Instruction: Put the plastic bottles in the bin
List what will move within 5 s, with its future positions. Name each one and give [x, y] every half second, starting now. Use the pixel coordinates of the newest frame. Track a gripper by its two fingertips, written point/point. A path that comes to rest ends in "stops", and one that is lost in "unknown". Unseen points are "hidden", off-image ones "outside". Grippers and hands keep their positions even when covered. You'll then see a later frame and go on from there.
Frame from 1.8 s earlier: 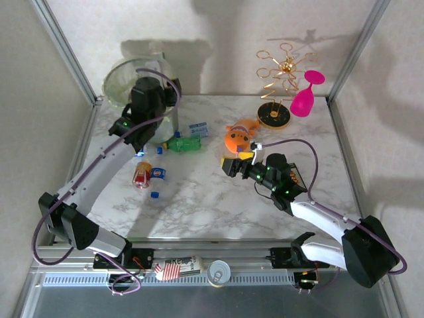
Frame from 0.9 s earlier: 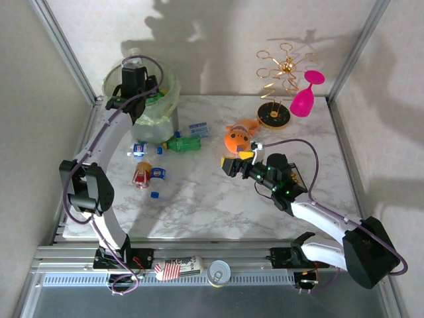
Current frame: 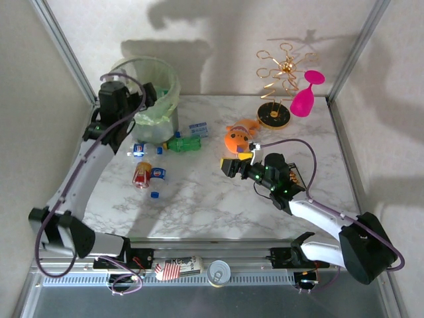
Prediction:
Pepsi bottle with blue cap: [158, 178] [158, 178] [158, 179] [159, 180] [159, 181] [162, 181] [168, 175] [172, 137] [174, 79] [152, 69] [153, 86]
robot's left gripper: [123, 94]/[148, 86] [126, 139]/[149, 132] [143, 165]/[163, 159] [149, 172]/[169, 167] [156, 177]/[176, 173] [158, 183]/[176, 180] [167, 179]/[179, 177] [180, 133]/[192, 131] [169, 84]/[182, 82] [144, 72]/[156, 69] [139, 81]/[159, 75]
robot's right gripper: [222, 160]/[238, 155] [217, 155]/[233, 153] [214, 151]/[229, 150] [212, 150]/[227, 150] [212, 150]/[228, 150] [215, 152]/[230, 151] [215, 152]/[230, 151] [216, 154]/[232, 152] [220, 155]/[237, 153] [224, 154]/[242, 152] [226, 154]/[244, 152]

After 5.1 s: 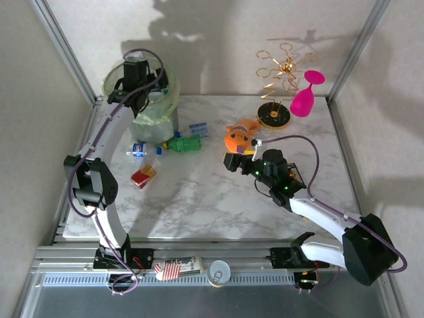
bottle with red and gold label: [145, 174] [145, 174] [145, 174] [145, 174] [152, 173] hidden hidden [162, 165] [170, 143] [169, 100] [150, 76]
robot's left gripper: [137, 80]/[161, 74] [124, 76]/[149, 67] [112, 136]/[132, 122] [120, 165]/[137, 150] [139, 169]/[156, 158] [148, 182]/[168, 173] [149, 176]/[169, 167] [155, 172]/[166, 168] [166, 149]/[178, 146] [179, 102]/[191, 100] [134, 82]/[146, 78]
robot's right gripper: [226, 154]/[244, 152] [224, 156]/[241, 155] [213, 153]/[230, 151] [207, 155]/[223, 154] [208, 155]/[223, 154] [209, 156]/[225, 154] [211, 156]/[227, 154] [212, 156]/[228, 155] [211, 156]/[227, 155] [215, 159]/[232, 157] [218, 158]/[235, 157]

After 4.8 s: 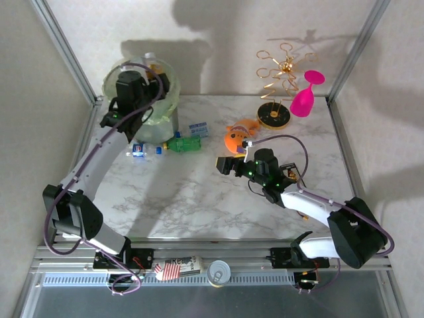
bottle with red and gold label: [154, 73] [143, 80] [131, 86] [128, 88] [127, 88] [127, 88] [127, 88] [129, 85] stops
Pepsi bottle with blue cap: [144, 150] [144, 150] [144, 150] [144, 150] [144, 150] [144, 150] [144, 150] [142, 151] [140, 158] [134, 158] [123, 137]
robot's left gripper: [151, 79]/[164, 76] [122, 87]/[134, 82] [119, 84]/[141, 74] [107, 100]/[128, 87] [113, 154]/[129, 137] [123, 166]/[134, 147] [131, 159]/[137, 139] [134, 157]/[138, 141] [132, 162]/[135, 151] [126, 176]/[134, 162] [126, 174]/[132, 163]

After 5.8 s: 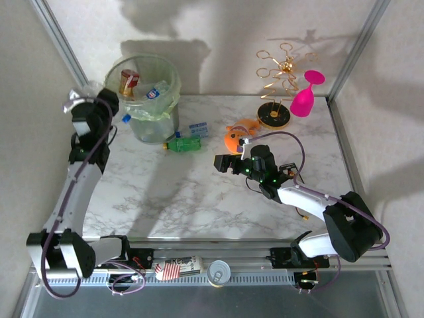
Pepsi bottle with blue cap: [106, 103] [119, 96] [133, 89] [146, 81] stops
green bottle with yellow cap: [183, 144] [183, 144] [183, 144] [183, 144] [183, 144] [183, 144] [183, 145] [183, 146] [183, 150] [182, 155] [181, 163]
robot's left gripper: [101, 100]/[108, 91] [130, 65]/[137, 59] [135, 77]/[149, 64] [127, 63]/[145, 50] [165, 88]/[186, 83] [184, 119]/[207, 120] [185, 132]/[206, 134] [185, 137]/[205, 139] [184, 147]/[205, 146] [183, 145]/[204, 144] [177, 151]/[198, 149]
robot's right gripper: [215, 157]/[232, 156] [217, 159]/[234, 157] [219, 159]/[236, 157] [218, 159]/[236, 158] [235, 148]/[254, 150] [243, 147]/[262, 151] [240, 150]/[259, 153] stops

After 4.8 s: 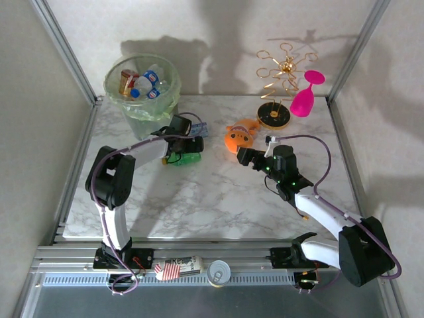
green bottle with yellow cap: [182, 158] [181, 169] [180, 176] [177, 179] [170, 184] [168, 186] [172, 183] [175, 179] [174, 174] [158, 120] [145, 101]
robot's left gripper: [178, 147]/[199, 145] [177, 160]/[198, 158] [176, 161]/[198, 163] [174, 161]/[195, 169] [175, 167]/[195, 176] [161, 156]/[185, 151] [156, 181]/[173, 167] [166, 182]/[182, 169] [171, 174]/[179, 167] [158, 115]/[168, 110] [125, 68]/[137, 63]
robot's right gripper: [240, 150]/[258, 152] [240, 149]/[258, 152] [240, 149]/[257, 152] [239, 150]/[257, 153] [239, 150]/[257, 153] [237, 152]/[254, 154] [237, 151]/[254, 153] [235, 156]/[251, 157] [235, 155]/[251, 156] [222, 161]/[236, 159] [208, 164]/[221, 160]

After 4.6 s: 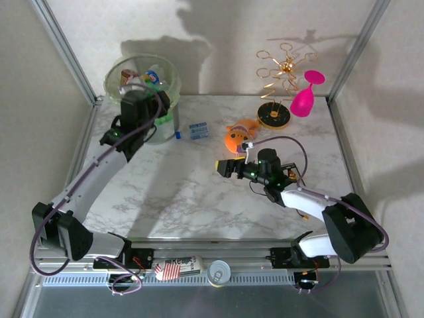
green bottle with yellow cap: [155, 107] [143, 100] [131, 92] [125, 89] stops
water bottle with pale blue label: [195, 131] [195, 131] [195, 131] [195, 131] [195, 131] [195, 131] [195, 132] [197, 143] [202, 152] [202, 144] [203, 135]
robot's left gripper: [152, 100]/[163, 95] [114, 66]/[126, 61] [117, 79]/[129, 76] [112, 70]/[136, 63] [176, 84]/[199, 84] [200, 108]/[221, 112] [196, 121]/[216, 124] [194, 134]/[214, 133] [194, 146]/[214, 145] [197, 147]/[211, 148] [199, 136]/[210, 136]
robot's right gripper: [217, 163]/[231, 161] [207, 164]/[220, 160] [205, 164]/[219, 160] [206, 162]/[220, 158] [225, 150]/[244, 152] [243, 148]/[263, 152] [247, 148]/[266, 153] [247, 149]/[266, 155] [245, 149]/[264, 155] [245, 149]/[264, 155] [240, 149]/[257, 152]

